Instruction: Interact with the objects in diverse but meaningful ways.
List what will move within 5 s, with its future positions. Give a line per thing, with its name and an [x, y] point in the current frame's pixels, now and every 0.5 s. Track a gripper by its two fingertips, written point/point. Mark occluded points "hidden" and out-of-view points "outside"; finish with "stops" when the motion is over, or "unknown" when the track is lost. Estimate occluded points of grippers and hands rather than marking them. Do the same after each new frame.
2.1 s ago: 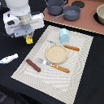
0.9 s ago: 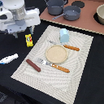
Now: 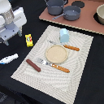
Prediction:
white and blue toy fish: [9, 59] [9, 59] [9, 59] hidden hidden hidden hidden hidden [16, 50] [25, 42] [36, 32]
gripper: [7, 41]/[19, 34] [11, 44]/[13, 34] [9, 49]/[6, 39] [6, 56]/[3, 45] [8, 61]/[4, 50] [10, 63]/[6, 52] [9, 61]/[7, 56] [9, 60]/[8, 57] [15, 53]/[14, 50] [27, 42]/[25, 39] [39, 31]/[36, 28]

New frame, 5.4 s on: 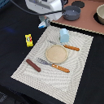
white and blue toy fish: [44, 24] [51, 19] [56, 16] [61, 12] [64, 9] [68, 9] [70, 11] [71, 13] stops
gripper: [47, 22]/[43, 21] [53, 17]/[49, 16] [59, 15]/[55, 14] [64, 10]/[60, 9] [67, 7]/[64, 6] [71, 6]/[67, 4] [76, 4]/[68, 1] [77, 0]/outside outside [70, 5]/outside [66, 13]/[59, 5]

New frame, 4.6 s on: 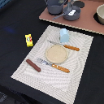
light blue milk carton: [64, 36] [64, 36] [64, 36] [64, 36] [64, 36] [64, 36] [64, 36] [64, 35] [63, 35] [62, 34] [62, 34]
gripper: [70, 6]/outside [65, 14]/[59, 7] [69, 22]/[65, 13] [75, 27]/[71, 17] [73, 31]/[69, 21] [71, 34]/[67, 24] [68, 38]/[65, 28] [69, 39]/[66, 29] [72, 35]/[71, 28] [71, 34]/[70, 32] [71, 33]/[71, 33]

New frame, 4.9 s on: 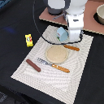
gripper: [70, 33]/[70, 33] [74, 32]/[74, 29] [74, 33]/[72, 24] [70, 31]/[67, 21] [69, 29]/[63, 20] [69, 30]/[62, 21] [67, 33]/[61, 24] [67, 33]/[61, 25] [66, 32]/[62, 27] [67, 32]/[63, 27] [70, 28]/[66, 22]

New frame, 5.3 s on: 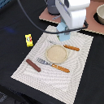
light blue milk carton: [63, 32] [57, 40] [48, 50] hidden hidden hidden [45, 81] stops
gripper: [68, 29]/[64, 23] [60, 39]/[57, 31] [50, 49]/[49, 41] [42, 61]/[42, 51] [43, 74]/[44, 64] [43, 79]/[44, 68] [47, 79]/[48, 62] [45, 70]/[47, 52] [43, 66]/[44, 49] [41, 65]/[44, 49] [36, 64]/[45, 50]

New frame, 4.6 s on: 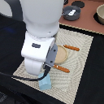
brown sausage: hidden hidden hidden hidden hidden [33, 65] [33, 66] [32, 67] [35, 66] [43, 60] [57, 44]
gripper: [39, 65]/[45, 49] [36, 64]/[45, 51] [34, 66]/[45, 54] [32, 69]/[44, 58] [29, 71]/[42, 61] [26, 73]/[39, 63] [25, 73]/[38, 64] [29, 71]/[35, 66] [30, 70]/[33, 68] [41, 63]/[44, 61] [55, 47]/[57, 45]

